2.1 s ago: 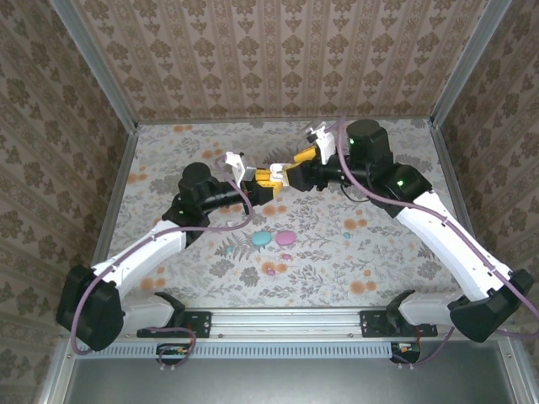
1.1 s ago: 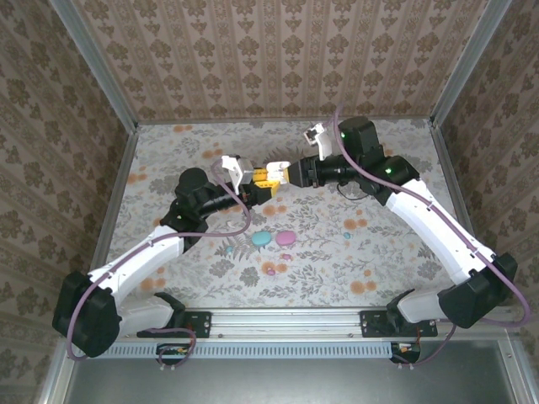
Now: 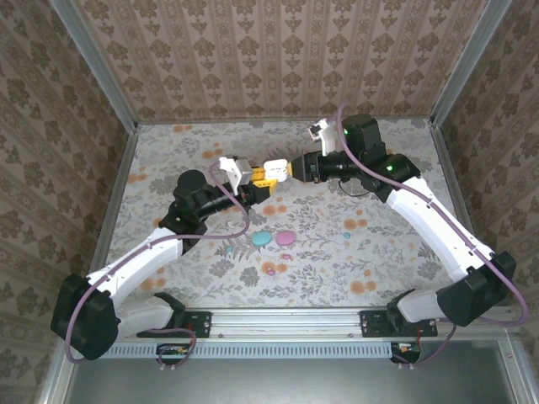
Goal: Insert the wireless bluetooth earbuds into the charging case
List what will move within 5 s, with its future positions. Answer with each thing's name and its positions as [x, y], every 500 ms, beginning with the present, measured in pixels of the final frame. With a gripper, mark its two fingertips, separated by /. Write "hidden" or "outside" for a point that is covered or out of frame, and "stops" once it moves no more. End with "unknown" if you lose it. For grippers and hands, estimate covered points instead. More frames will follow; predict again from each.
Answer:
white charging case: [275, 170] [269, 170] [264, 171] [231, 163] [214, 164] [213, 165] [216, 165] [221, 165] [230, 164] [244, 163] [257, 162]
white earbud: [230, 223] [230, 223] [230, 223] [230, 223] [230, 223] [230, 223] hidden hidden hidden hidden [322, 226]
robot's left gripper: [273, 175]/[276, 181] [271, 175]/[275, 181] [260, 176]/[265, 181] [226, 169]/[232, 174] [211, 170]/[219, 174] [211, 171]/[218, 176] [213, 171]/[221, 176] [217, 171]/[224, 176] [226, 169]/[233, 174] [250, 170]/[256, 175] [254, 167]/[260, 172]
robot's right gripper: [288, 168]/[294, 167] [287, 169]/[296, 167] [295, 159]/[306, 160] [256, 194]/[266, 196] [223, 210]/[232, 208] [226, 221]/[235, 216] [228, 225]/[236, 220] [230, 224]/[237, 219] [272, 213]/[279, 210] [318, 224]/[328, 224] [318, 223]/[327, 223]

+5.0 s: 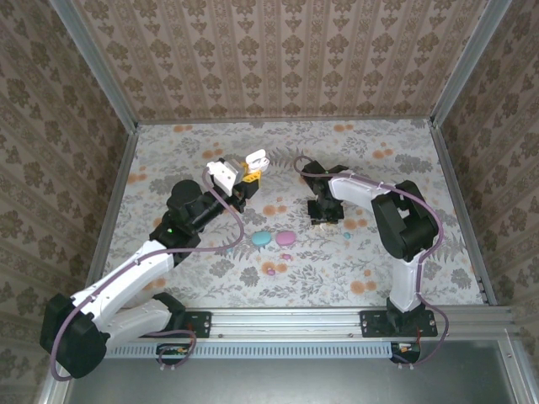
white charging case: [257, 162] [258, 162] [268, 165] [285, 171] [289, 169] [293, 167] [293, 166] [293, 164] [292, 163] [293, 163] [299, 167]
white earbud: [322, 226] [322, 224] [321, 220] hidden hidden hidden hidden hidden hidden hidden [307, 172]
robot's left gripper: [254, 167]/[260, 172] [255, 167]/[261, 172] [264, 170]/[269, 175] [285, 176]/[289, 180] [296, 175]/[300, 179] [295, 171]/[300, 175] [294, 168]/[299, 172] [294, 166]/[298, 170] [294, 165]/[299, 169] [294, 165]/[299, 169] [296, 169]/[301, 174]
robot's right gripper: [318, 223]/[327, 223] [319, 224]/[326, 223] [320, 206]/[328, 206] [323, 169]/[331, 170] [301, 153]/[309, 155] [293, 153]/[301, 155] [291, 155]/[298, 156] [289, 154]/[296, 155] [290, 155]/[298, 156] [291, 156]/[300, 157] [305, 146]/[316, 147]

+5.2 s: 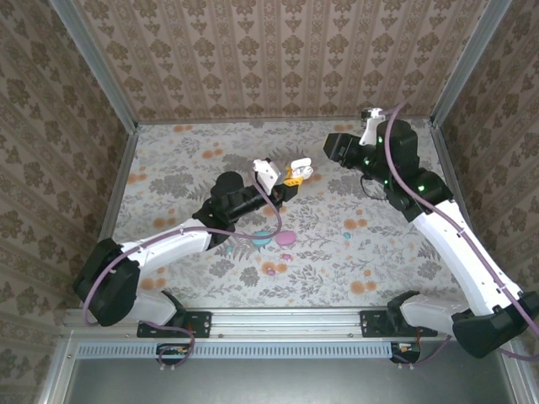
white charging case: [302, 169] [305, 176] [307, 178] [307, 179] [301, 182] [295, 185] [282, 185] stops
white earbud: [307, 172] [311, 179] [313, 181] hidden hidden hidden hidden hidden hidden hidden hidden
robot's left gripper: [297, 173]/[302, 179] [304, 179]/[307, 186] [304, 181]/[307, 188] [303, 179]/[306, 186] [298, 176]/[302, 181] [291, 188]/[296, 189] [278, 188]/[283, 188] [270, 191]/[280, 188] [246, 178]/[261, 176] [213, 183]/[233, 184] [200, 183]/[220, 183]
robot's right gripper: [326, 139]/[338, 142] [312, 155]/[323, 159] [307, 164]/[318, 167] [310, 167]/[320, 169] [330, 170]/[343, 174] [340, 169]/[352, 176] [340, 176]/[351, 183] [335, 181]/[345, 189] [301, 215]/[312, 209] [298, 240]/[299, 227] [288, 245]/[286, 229]

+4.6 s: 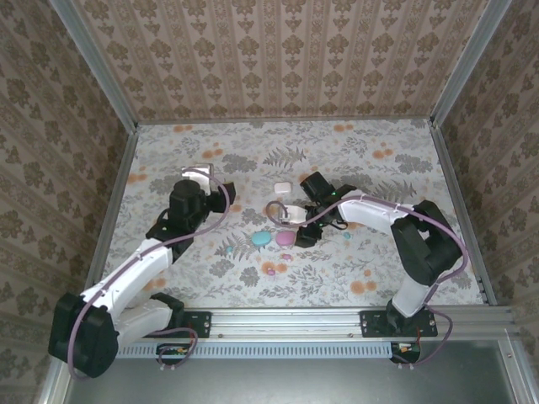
pink charging case: [286, 238] [286, 238] [285, 239] [286, 220] [287, 201] stops
robot's left gripper: [209, 182]/[229, 183] [199, 183]/[220, 183] [195, 182]/[216, 182] [197, 182]/[217, 182] [242, 188]/[253, 202] [269, 197]/[273, 218] [277, 198]/[280, 218] [278, 196]/[281, 212] stops
robot's right gripper: [295, 242]/[296, 228] [288, 248]/[286, 232] [288, 247]/[285, 232] [287, 243]/[286, 233] [290, 209]/[290, 199] [287, 211]/[286, 200] [286, 209]/[285, 198] [288, 213]/[287, 201] [287, 209]/[287, 198] stops

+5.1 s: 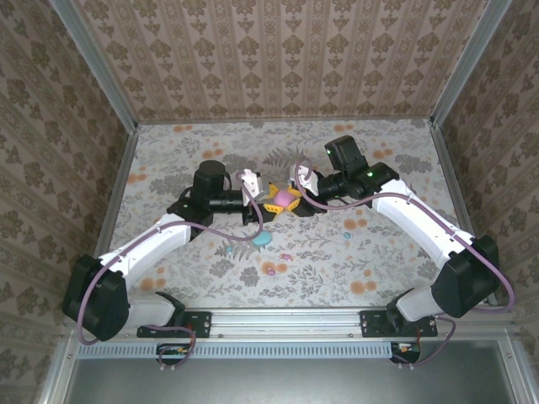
pink charging case: [284, 199] [285, 197] [284, 186] [281, 170] [280, 163] [279, 162] stops
robot's left gripper: [281, 195]/[283, 209] [281, 197]/[283, 208] [277, 183]/[280, 192] [275, 167]/[280, 177] [274, 162]/[279, 171] [273, 161]/[280, 172] [275, 162]/[284, 177] [275, 160]/[284, 175] stops
robot's right gripper: [287, 208]/[287, 197] [286, 209]/[287, 197] [295, 200]/[300, 183] [291, 152]/[297, 158] [280, 157]/[284, 167] [280, 157]/[281, 162] stops

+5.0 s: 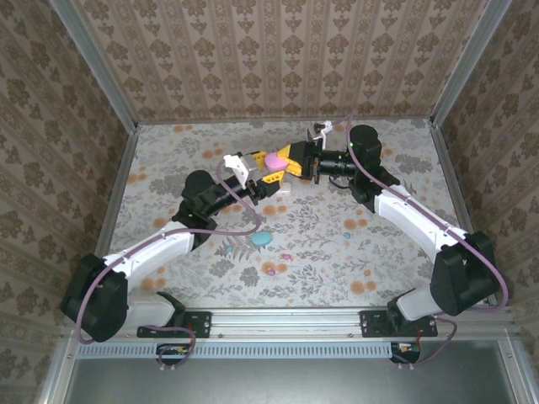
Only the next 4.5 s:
robot's right gripper: [278, 156]/[279, 162] [278, 157]/[279, 162] [279, 157]/[279, 163] [278, 157]/[279, 163] [278, 157]/[279, 163] [288, 156]/[292, 166] [295, 173]/[304, 171] [290, 173]/[298, 171] [288, 163]/[296, 162] [288, 151]/[298, 152]

